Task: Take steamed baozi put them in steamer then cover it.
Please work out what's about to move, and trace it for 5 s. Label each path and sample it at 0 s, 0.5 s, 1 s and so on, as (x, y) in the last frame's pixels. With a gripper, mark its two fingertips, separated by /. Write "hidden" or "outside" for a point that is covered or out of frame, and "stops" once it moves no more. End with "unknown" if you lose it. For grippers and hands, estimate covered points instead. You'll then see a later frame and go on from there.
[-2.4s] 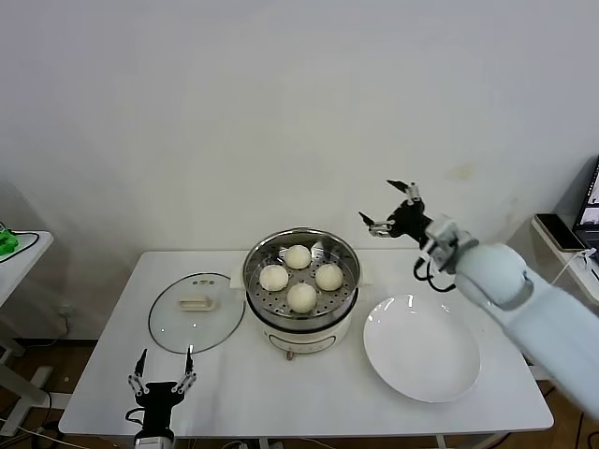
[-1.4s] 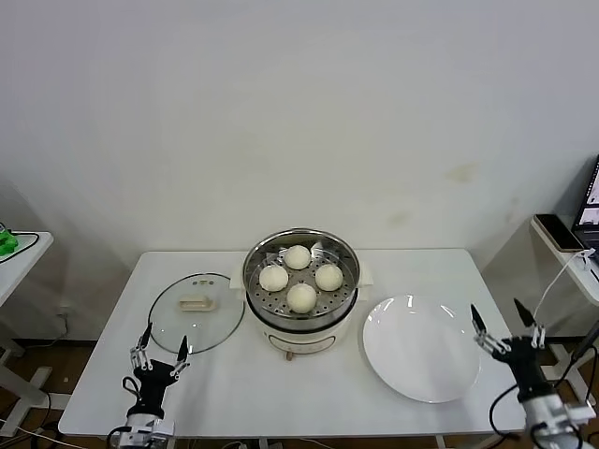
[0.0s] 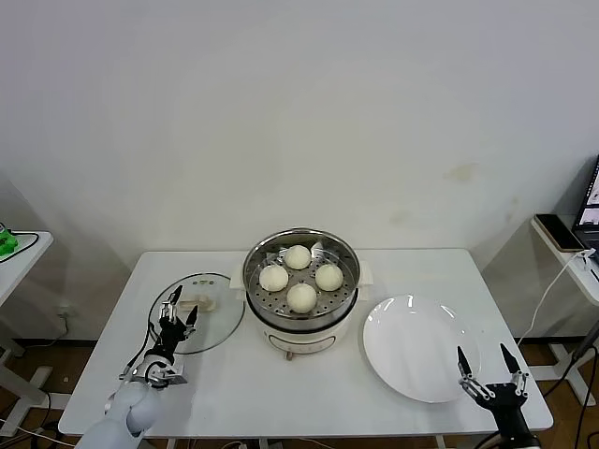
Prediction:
glass lid with cream handle: (197, 312) (197, 312) (197, 312) (195, 314) (186, 315) (154, 302) (159, 273) (202, 255) (247, 250) (283, 259) (299, 265)
robot's left gripper: (182, 286)/(199, 306) (186, 280)/(201, 300) (190, 275)/(202, 293) (198, 286)/(202, 292) (191, 292)/(192, 294) (152, 278)/(153, 279) (143, 242)/(145, 244) (194, 220)/(196, 222) (250, 218)/(251, 221) (294, 230)/(295, 232) (310, 234)/(310, 236)
robot's right gripper: (496, 344)/(456, 346) (497, 344)/(457, 346) (497, 343)/(457, 345) (497, 340)/(457, 342) (493, 336)/(453, 338) (491, 337)/(451, 339) (487, 340)/(446, 343) (478, 343)/(438, 345) (468, 343)/(428, 345) (461, 343)/(421, 346) (456, 343)/(417, 347)

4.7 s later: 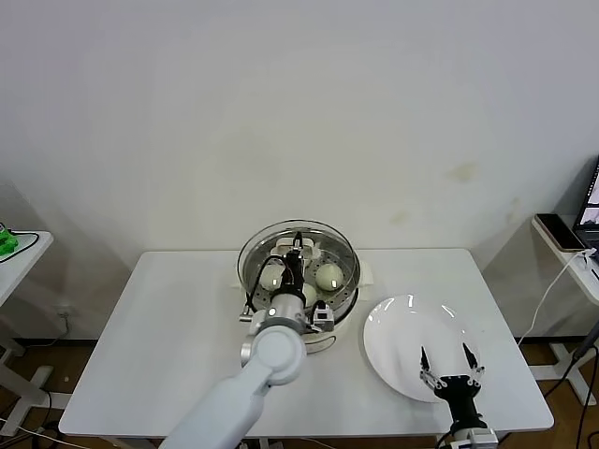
robot's left gripper: (302, 231)/(302, 234) (312, 236)/(312, 239) (312, 240)/(312, 242) (314, 241)/(314, 244) (312, 240)/(312, 243) (311, 241)/(311, 243) (312, 241)/(312, 244) (314, 236)/(315, 248) (310, 229)/(312, 256) (307, 231)/(310, 259) (298, 237)/(304, 266)
robot's right gripper: (460, 343)/(420, 347) (454, 343)/(415, 347) (450, 344)/(411, 348) (448, 344)/(409, 348) (446, 344)/(407, 349) (445, 344)/(406, 349) stops

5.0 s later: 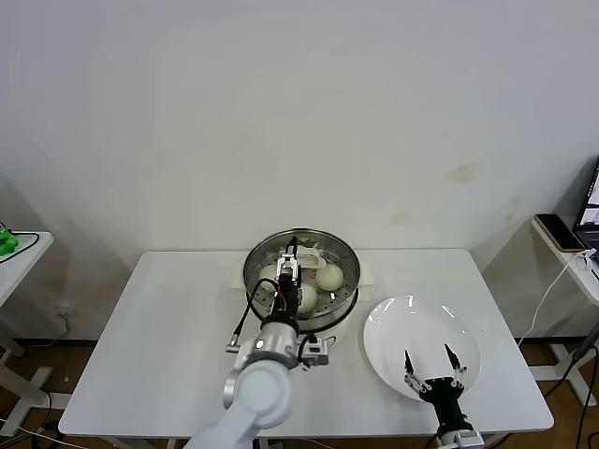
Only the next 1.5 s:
robot's left gripper: (298, 237)/(304, 266) (256, 238)/(273, 267) (189, 276)/(228, 293) (148, 330)/(194, 330)

